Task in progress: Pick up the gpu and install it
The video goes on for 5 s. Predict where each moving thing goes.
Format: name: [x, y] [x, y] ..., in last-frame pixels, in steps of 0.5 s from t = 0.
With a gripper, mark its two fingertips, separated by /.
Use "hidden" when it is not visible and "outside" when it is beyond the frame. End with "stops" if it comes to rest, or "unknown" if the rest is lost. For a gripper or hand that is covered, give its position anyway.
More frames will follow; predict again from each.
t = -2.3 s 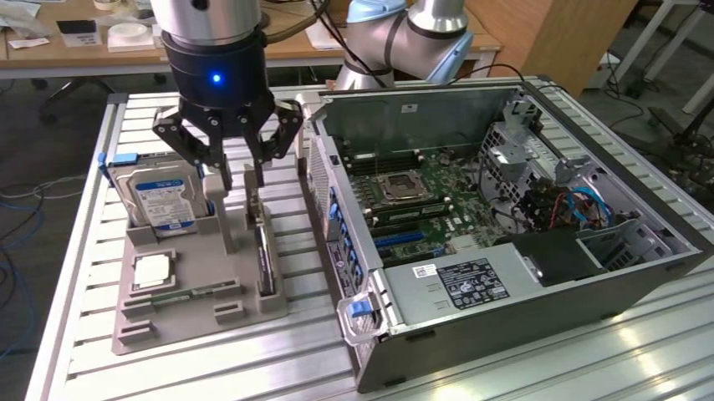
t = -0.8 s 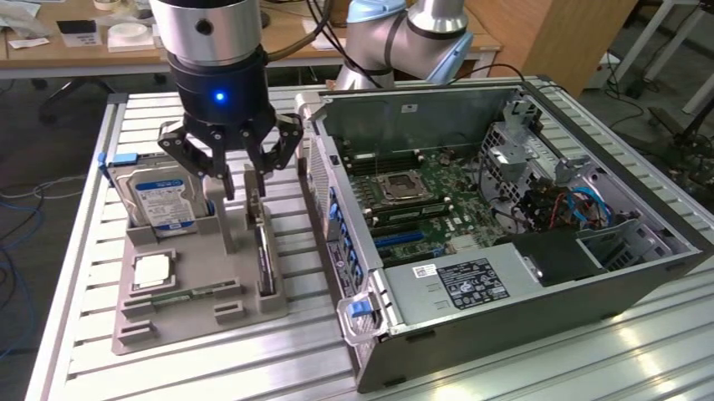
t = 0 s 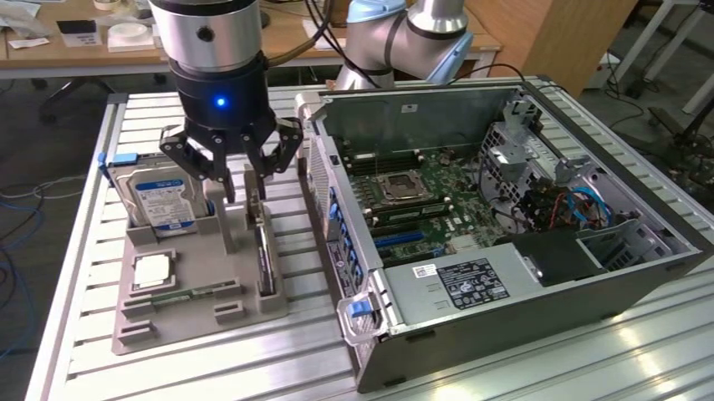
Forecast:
gripper: [262, 195]/[233, 198] [262, 198]/[234, 201] [262, 202]/[235, 205] [262, 202]/[235, 205] [262, 203]/[235, 206] [263, 206]/[236, 209] stops

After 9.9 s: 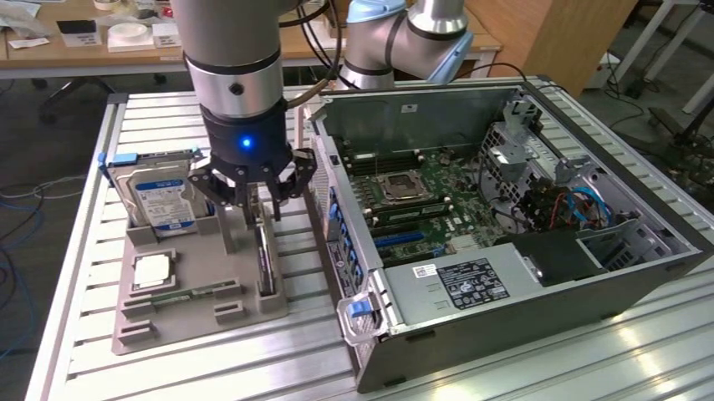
gripper: [276, 215]/[250, 218] [277, 221]/[252, 224] [277, 223]/[252, 226] [276, 224]/[251, 227] [275, 225]/[250, 228] [275, 228]/[250, 231] [275, 230]/[250, 233] [275, 233]/[251, 236] [275, 236]/[251, 239] stops

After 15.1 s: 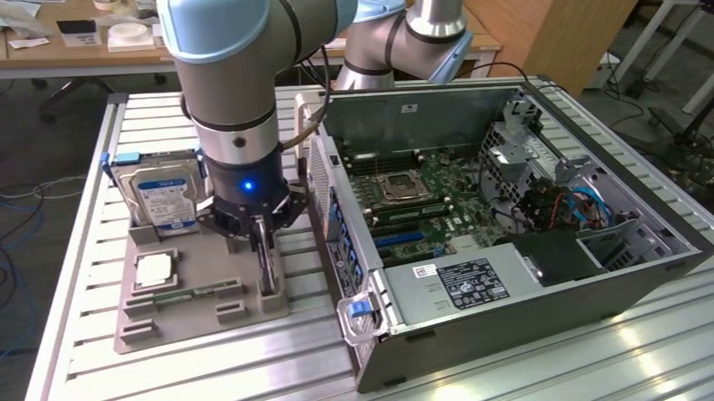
graphics card: [266, 250] [266, 249] [265, 246] [264, 241] [262, 234] [261, 225] [260, 216] [259, 206] [257, 194] [255, 182] [254, 175]
gripper: [269, 244]/[256, 246] [269, 243]/[256, 245] [269, 242]/[256, 244] [268, 236]/[255, 239] [267, 229]/[254, 231] [267, 220]/[253, 222] [266, 210]/[251, 212] [265, 200]/[250, 202] [264, 189]/[249, 192] [263, 178]/[248, 180] [263, 167]/[247, 170]

